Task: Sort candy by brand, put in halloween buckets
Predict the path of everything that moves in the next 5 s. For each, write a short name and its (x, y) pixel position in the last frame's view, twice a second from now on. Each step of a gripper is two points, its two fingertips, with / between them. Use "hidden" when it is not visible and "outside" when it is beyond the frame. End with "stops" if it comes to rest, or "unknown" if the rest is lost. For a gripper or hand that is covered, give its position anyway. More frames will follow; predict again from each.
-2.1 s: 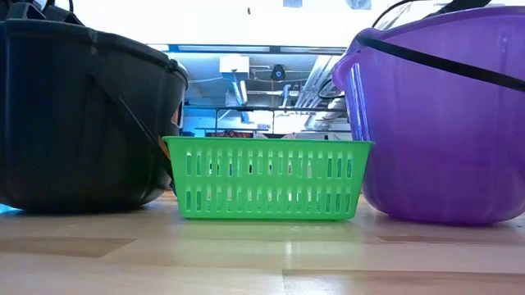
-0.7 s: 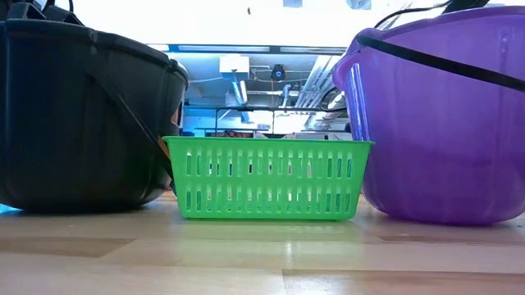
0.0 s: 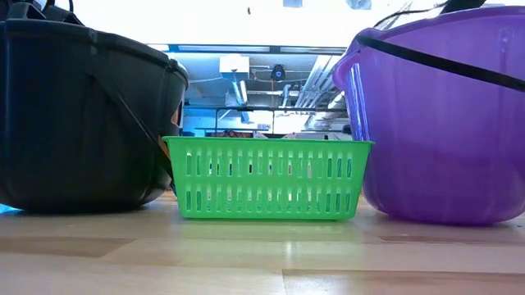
right gripper: outside (381, 61)/(386, 61) (408, 79)/(432, 76) (396, 64)/(424, 62) outside outside outside outside outside outside outside

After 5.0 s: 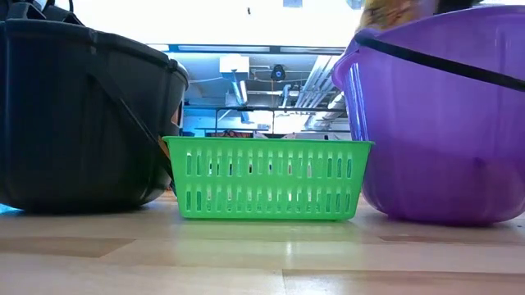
right gripper: outside outside outside (320, 148)/(332, 149) (258, 115)/(271, 126) (209, 108)/(220, 122) (195, 133)/(203, 142) (182, 158)/(187, 162) outside outside outside

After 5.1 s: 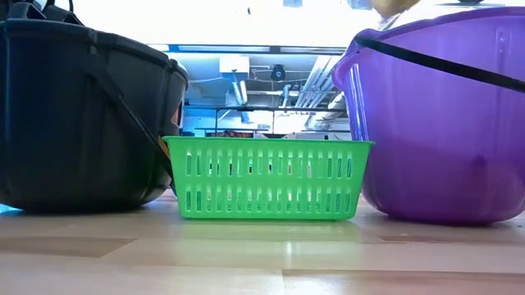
left gripper: outside outside outside outside outside outside outside (129, 37)/(123, 38) (138, 29)/(134, 31) (172, 96)/(164, 94) (197, 163)/(182, 162)
right gripper: outside outside (267, 0)/(272, 20) (213, 99)/(232, 124) (184, 161)/(196, 169) (184, 162)/(189, 164) (254, 120)/(262, 122) (339, 71)/(353, 73) (376, 51)/(394, 53) (370, 49)/(388, 51) (368, 48)/(386, 50)

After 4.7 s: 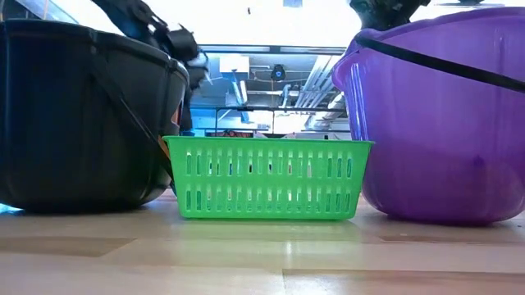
yellow candy packet: hidden hidden hidden (210, 122) (288, 60) (376, 19) hidden hidden hidden hidden hidden
left gripper: (179, 151)/(168, 147) (209, 172)/(191, 171) (216, 154)/(202, 154) (216, 127)/(209, 127) (290, 49)/(288, 47) (374, 13)/(374, 8) (352, 27)/(357, 6) (276, 25)/(282, 0) (211, 8)/(212, 0) (203, 18)/(205, 0) (203, 25)/(208, 5)
right gripper: (369, 49)/(387, 51) (368, 48)/(386, 49) (359, 42)/(380, 44) (349, 35)/(372, 38) (356, 25)/(384, 34) outside outside (346, 86)/(366, 90) (317, 172)/(336, 175) (324, 188)/(334, 188) (340, 170)/(344, 170)

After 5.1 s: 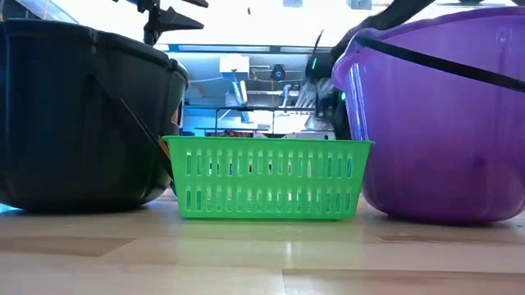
yellow and red candy packet: hidden hidden hidden hidden hidden hidden hidden hidden (272, 32) (393, 13) hidden
left gripper: (203, 27)/(208, 6) (210, 49)/(217, 34) (197, 70)/(195, 59) (184, 90)/(173, 85) (168, 125)/(152, 123) outside outside outside (259, 27)/(258, 24) (379, 4)/(379, 3) (363, 39)/(364, 24)
right gripper: (343, 166)/(347, 166) (373, 15)/(381, 18) (381, 41)/(395, 43) (389, 66)/(410, 67) (389, 77)/(414, 77) (377, 63)/(401, 65) (375, 60)/(399, 62) (367, 38)/(387, 49) (360, 10)/(375, 30) outside (364, 15)/(377, 33)

